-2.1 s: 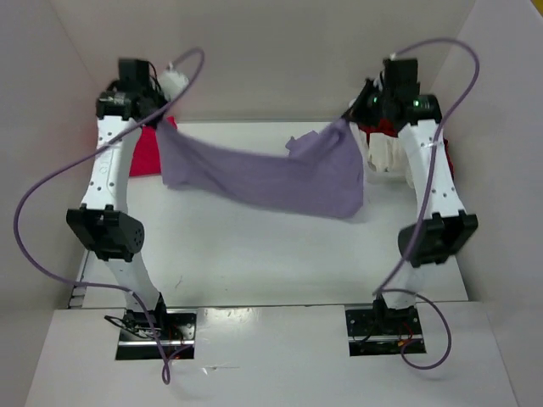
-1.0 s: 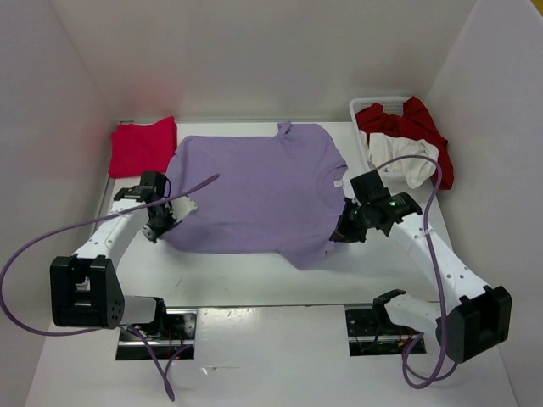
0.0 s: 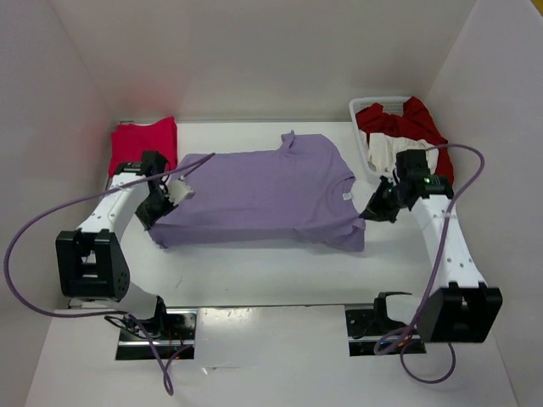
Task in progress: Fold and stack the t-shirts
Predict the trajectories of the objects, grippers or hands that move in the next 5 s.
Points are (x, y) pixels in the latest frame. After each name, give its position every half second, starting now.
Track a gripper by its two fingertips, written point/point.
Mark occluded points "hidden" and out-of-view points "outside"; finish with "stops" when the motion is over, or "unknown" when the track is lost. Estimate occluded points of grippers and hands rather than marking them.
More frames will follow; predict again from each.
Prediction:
robot's left gripper: (148, 229)/(148, 229) (158, 224)/(158, 224) (156, 216)/(157, 218) (156, 204)/(162, 210) (171, 228)/(179, 235) (173, 225)/(183, 231) (163, 241)/(172, 248) (136, 234)/(146, 241) (162, 233)/(174, 241) (172, 245)/(172, 245) (151, 228)/(151, 228)
robot's right gripper: (362, 216)/(362, 216) (344, 185)/(344, 185) (344, 180)/(344, 180) (335, 171)/(354, 177) (343, 209)/(364, 218) (353, 217)/(372, 230) (360, 227)/(360, 227) (364, 225)/(364, 225) stops

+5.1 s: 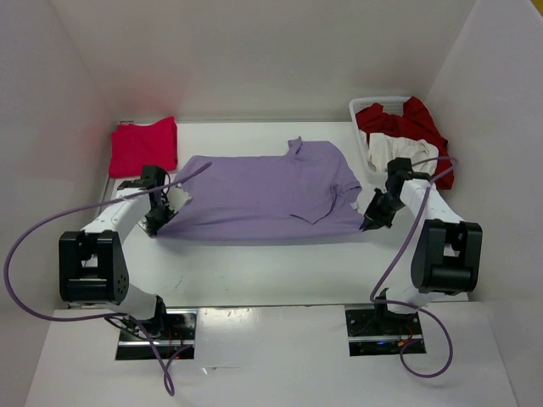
purple t-shirt: (266, 194) (260, 209) (256, 223) stops
robot's left gripper: (150, 234)/(150, 234) (140, 234)/(140, 234) (133, 257)/(142, 269) (130, 191)/(141, 208) (97, 259)/(108, 273) (136, 210)/(151, 222) (153, 201)/(170, 211) (169, 224)/(169, 224) (146, 245)/(155, 261) (136, 229)/(148, 239) (147, 244)/(159, 252)
robot's right gripper: (363, 229)/(363, 229) (357, 240)/(357, 240) (355, 245)/(361, 248) (359, 232)/(359, 232) (328, 241)/(336, 245) (330, 232)/(344, 240) (314, 215)/(325, 220) (320, 213)/(320, 213) (326, 224)/(326, 224) (326, 227)/(326, 227) (327, 229)/(327, 229)

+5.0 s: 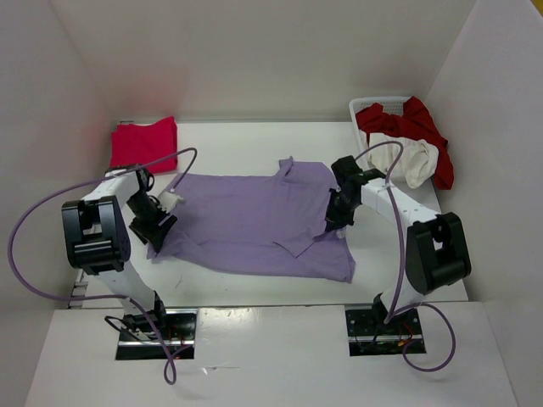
purple t-shirt: (256, 222) (256, 222) (256, 222) (257, 218) (262, 186) (266, 120) (254, 183) (252, 186) (252, 186) (252, 186) (253, 177)
robot's left gripper: (147, 244)/(159, 252) (146, 255)/(152, 259) (148, 244)/(155, 248) (152, 254)/(153, 255) (139, 128)/(139, 128) (146, 153)/(146, 153) (151, 232)/(161, 243) (146, 203)/(156, 208) (155, 214)/(163, 217) (158, 219)/(159, 219) (160, 212)/(160, 212)
robot's right gripper: (327, 229)/(327, 229) (330, 228)/(330, 228) (332, 228)/(332, 228) (332, 228)/(332, 228) (356, 105)/(356, 105) (381, 121)/(381, 121) (338, 232)/(338, 232) (338, 229)/(338, 229) (338, 230)/(338, 230) (338, 230)/(338, 230) (340, 223)/(340, 223)

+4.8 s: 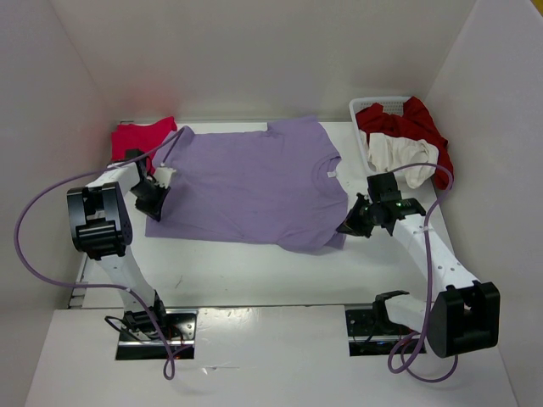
purple t-shirt: (252, 186) (255, 160) (250, 134) (257, 130) (269, 172) (264, 197) (265, 188) (270, 147) (271, 156) (270, 186) (270, 193)
robot's left gripper: (159, 220)/(159, 220) (139, 163)/(139, 163) (151, 176)/(151, 176) (141, 68)/(141, 68) (172, 219)/(172, 219) (153, 256)/(153, 256) (151, 260)/(151, 260) (172, 147)/(172, 147) (173, 143)/(173, 143) (167, 224)/(167, 224) (163, 235)/(163, 235)
robot's right gripper: (338, 229)/(338, 229) (353, 181)/(353, 181) (343, 158)/(343, 158) (404, 78)/(404, 78) (359, 217)/(359, 217) (357, 241)/(357, 241) (360, 248)/(360, 248) (359, 131)/(359, 131) (392, 133)/(392, 133) (366, 224)/(366, 224) (364, 223)/(364, 223)

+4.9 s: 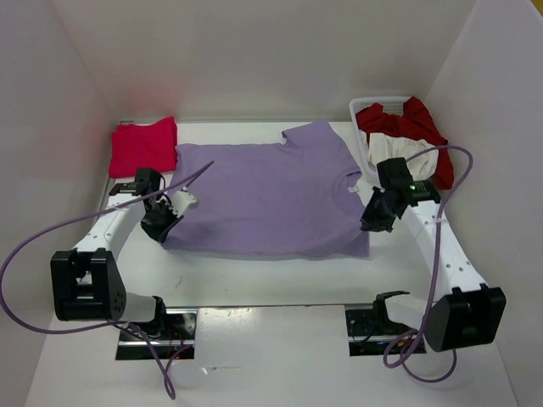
purple t-shirt: (270, 194) (269, 188) (269, 184) (269, 182) (269, 181) (269, 181) (269, 181) (269, 181) (270, 192) (266, 205) (261, 218)
robot's left gripper: (164, 240)/(164, 240) (169, 216)/(169, 216) (169, 204)/(169, 204) (172, 192)/(172, 192) (171, 194)/(171, 194) (156, 187)/(164, 192) (170, 212)/(181, 217) (169, 216)/(179, 220) (173, 221)/(173, 221) (152, 259)/(152, 259) (132, 261)/(141, 269)
robot's right gripper: (364, 228)/(364, 228) (356, 204)/(356, 204) (355, 187)/(355, 187) (354, 173)/(354, 173) (348, 169)/(348, 169) (334, 167)/(352, 170) (349, 223)/(370, 234) (356, 218)/(369, 228) (363, 224)/(363, 224) (359, 247)/(359, 247) (350, 247)/(378, 261)

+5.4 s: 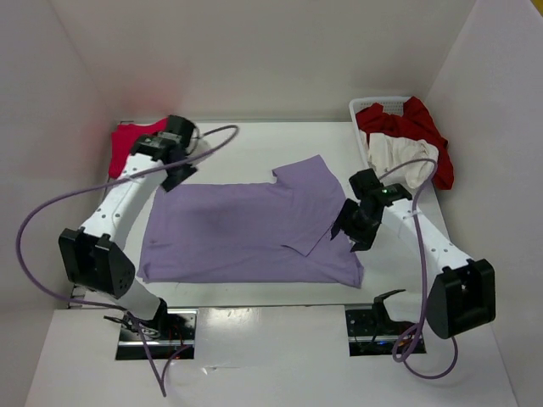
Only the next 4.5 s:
robot's left gripper: (154, 175)/(165, 188) (287, 235)/(286, 245) (309, 248)/(307, 259) (308, 247)/(306, 258) (308, 243)/(305, 256) (312, 243)/(308, 258) (306, 242)/(304, 249) (303, 241)/(303, 241) (295, 232)/(295, 232) (282, 221)/(284, 226)
robot's right gripper: (334, 239)/(351, 249) (337, 254)/(337, 254) (337, 259)/(337, 259) stops

